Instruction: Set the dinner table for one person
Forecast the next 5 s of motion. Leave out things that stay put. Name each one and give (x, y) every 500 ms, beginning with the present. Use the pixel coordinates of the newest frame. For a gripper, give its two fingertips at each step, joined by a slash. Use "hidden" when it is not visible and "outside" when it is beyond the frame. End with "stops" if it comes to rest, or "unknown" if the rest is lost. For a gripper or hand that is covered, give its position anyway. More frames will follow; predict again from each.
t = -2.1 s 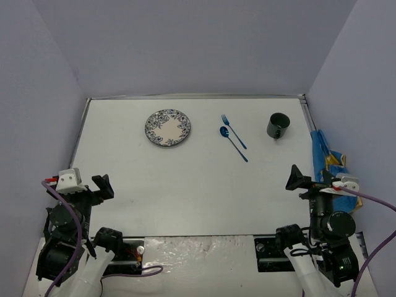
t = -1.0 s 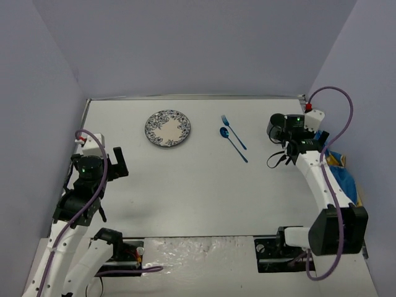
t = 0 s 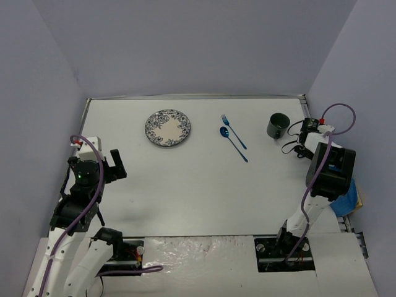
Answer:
blue Pikachu placemat: (335, 175) (335, 175) (335, 175) (335, 176) (305, 167) (273, 157) (212, 169) (183, 204) stops
robot's left gripper: (95, 166)/(120, 161) (95, 166)/(120, 161) (95, 166)/(120, 161) (95, 166)/(120, 161) (93, 166)/(119, 162) (94, 165)/(119, 161) (95, 166)/(120, 161) (78, 186)/(104, 177) (100, 192)/(123, 184) (108, 190)/(130, 182) (109, 190)/(131, 183)
robot's right gripper: (305, 156)/(322, 166) (309, 155)/(324, 163) (314, 156)/(320, 160) (314, 158)/(314, 158) (310, 134)/(310, 134) (275, 127)/(275, 127) (208, 136)/(208, 136) (149, 218)/(159, 208) (181, 166)/(197, 157) (187, 191)/(200, 180) (184, 202)/(195, 189)

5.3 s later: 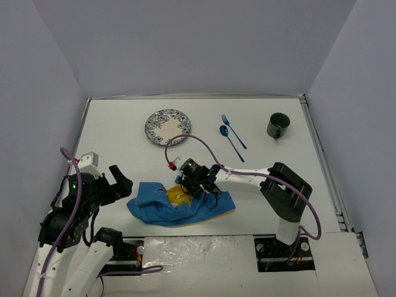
blue Pikachu placemat: (180, 204) (192, 190) (198, 186) (200, 184) (200, 183) (200, 183) (200, 183) (198, 181) (189, 178) (186, 179) (184, 179)
robot's left gripper: (110, 190)/(131, 183) (116, 189)/(136, 180) (134, 194)/(146, 187) (141, 198)/(152, 192) (137, 173)/(147, 167) (140, 176)/(150, 172) (146, 172)/(150, 170) (144, 160)/(144, 160) (131, 152)/(131, 152) (125, 160)/(125, 160) (125, 162)/(125, 162)
robot's right gripper: (190, 192)/(190, 192) (208, 174)/(208, 174) (216, 175)/(216, 175) (222, 171)/(222, 171) (221, 172)/(221, 172) (221, 171)/(221, 171) (221, 172)/(221, 172) (220, 170)/(227, 169) (213, 156)/(228, 153) (211, 156)/(225, 152) (205, 151)/(220, 146)

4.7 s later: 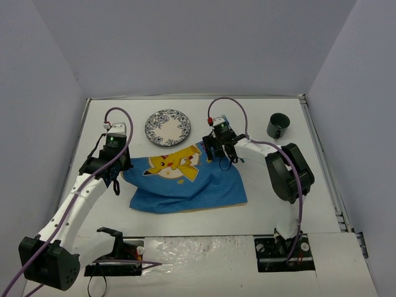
blue Pikachu placemat: (184, 179) (184, 179) (183, 178) (183, 177) (173, 173) (161, 155) (160, 169) (165, 189) (163, 189) (163, 189) (159, 189)
robot's left gripper: (125, 161)/(125, 161) (124, 162)/(124, 162) (123, 162)/(123, 162) (120, 162)/(120, 162) (107, 149)/(107, 149) (79, 140)/(79, 140) (64, 159)/(64, 159) (108, 149)/(108, 149) (110, 146)/(111, 146) (95, 150)/(115, 142) (113, 184)/(129, 176)
robot's right gripper: (209, 155)/(223, 151) (204, 151)/(218, 145) (202, 147)/(214, 142) (208, 144)/(208, 144) (216, 142)/(216, 142) (229, 119)/(229, 119) (229, 137)/(229, 137) (218, 161)/(218, 161) (213, 154)/(214, 154) (207, 151)/(221, 148) (194, 182)/(208, 174)

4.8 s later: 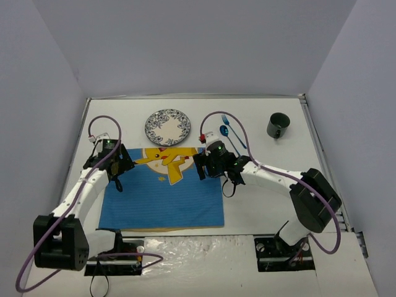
blue Pikachu placemat: (163, 189) (154, 189) (143, 190) (133, 190) (132, 189) (132, 189) (134, 191) stops
robot's left gripper: (108, 175)/(126, 166) (112, 187)/(127, 180) (98, 186)/(112, 177) (86, 190)/(100, 181) (85, 189)/(100, 181) (84, 188)/(100, 180) (73, 175)/(93, 163) (68, 172)/(90, 157) (81, 168)/(104, 158) (95, 168)/(118, 162) (92, 168)/(115, 162)
robot's right gripper: (199, 171)/(214, 164) (187, 195)/(200, 184) (167, 200)/(179, 188) (157, 199)/(169, 187) (164, 194)/(177, 184) (174, 196)/(188, 186) (176, 213)/(186, 203) (177, 215)/(188, 204) (173, 176)/(191, 165) (187, 123)/(203, 125) (181, 126)/(194, 133)

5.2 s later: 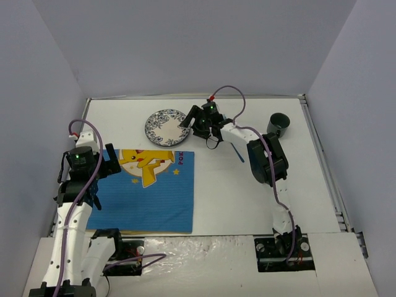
floral patterned plate: (168, 127) (168, 127) (168, 127) (166, 127) (166, 133) (166, 138) (136, 171) (134, 182) (133, 189) (134, 192) (134, 192)
robot's left gripper: (91, 168)/(115, 162) (92, 168)/(115, 162) (92, 168)/(115, 162) (92, 168)/(115, 162) (92, 169)/(115, 162) (89, 161)/(113, 154) (88, 166)/(113, 160) (89, 169)/(114, 162) (89, 169)/(114, 162) (89, 169)/(114, 163) (92, 172)/(116, 165)
robot's right gripper: (180, 125)/(191, 133) (178, 126)/(186, 134) (179, 128)/(184, 133) (182, 132)/(182, 133) (183, 134)/(183, 134) (183, 139)/(183, 140) (155, 163)/(156, 163) (151, 174)/(152, 174) (151, 182)/(151, 182) (151, 184)/(154, 184) (176, 153)/(191, 149)

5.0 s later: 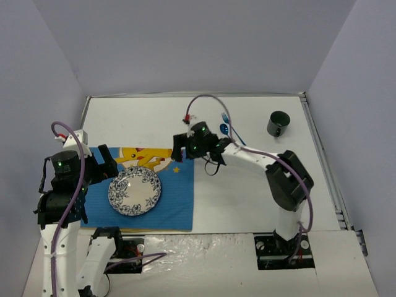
dark green mug: (278, 126) (278, 126) (278, 126) (278, 126) (275, 124) (240, 118) (186, 139) (177, 153) (179, 158) stops
robot's left gripper: (91, 171)/(116, 165) (98, 169)/(121, 163) (102, 172)/(124, 166) stops
robot's right gripper: (172, 158)/(187, 154) (251, 122)/(272, 125) (269, 132)/(284, 136) (273, 134)/(280, 135) (274, 133)/(276, 134) (242, 123)/(244, 123) (190, 146)/(192, 144) (183, 159)/(184, 158) (185, 165)/(187, 163) (197, 151)/(211, 139) (230, 138)/(239, 135)

